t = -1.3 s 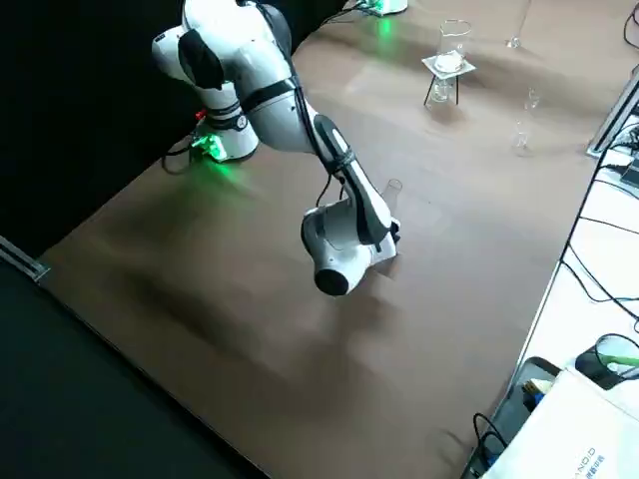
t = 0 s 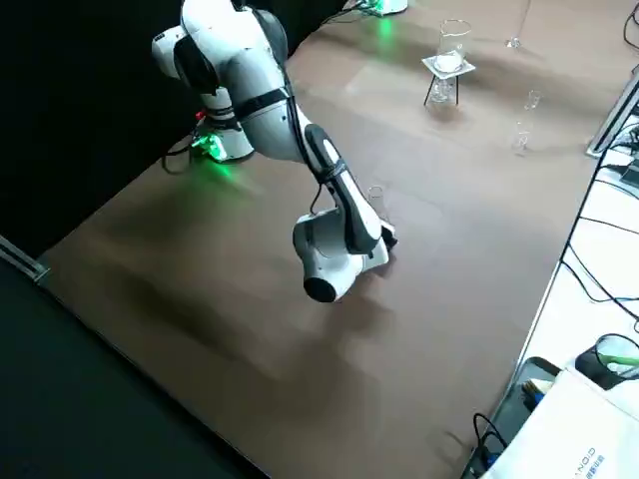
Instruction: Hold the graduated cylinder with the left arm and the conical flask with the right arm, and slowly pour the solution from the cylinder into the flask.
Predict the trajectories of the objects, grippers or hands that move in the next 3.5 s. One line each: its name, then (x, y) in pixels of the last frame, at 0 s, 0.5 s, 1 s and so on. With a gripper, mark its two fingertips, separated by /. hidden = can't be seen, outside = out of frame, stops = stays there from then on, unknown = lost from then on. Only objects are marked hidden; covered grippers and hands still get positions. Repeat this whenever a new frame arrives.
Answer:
robot's right gripper: (390, 231)/(363, 214) (375, 251)/(349, 231) (381, 257)/(356, 234) (398, 227)/(377, 196) (419, 150)/(407, 114) (423, 98)/(420, 64) (421, 57)/(429, 25) (392, 24)/outside

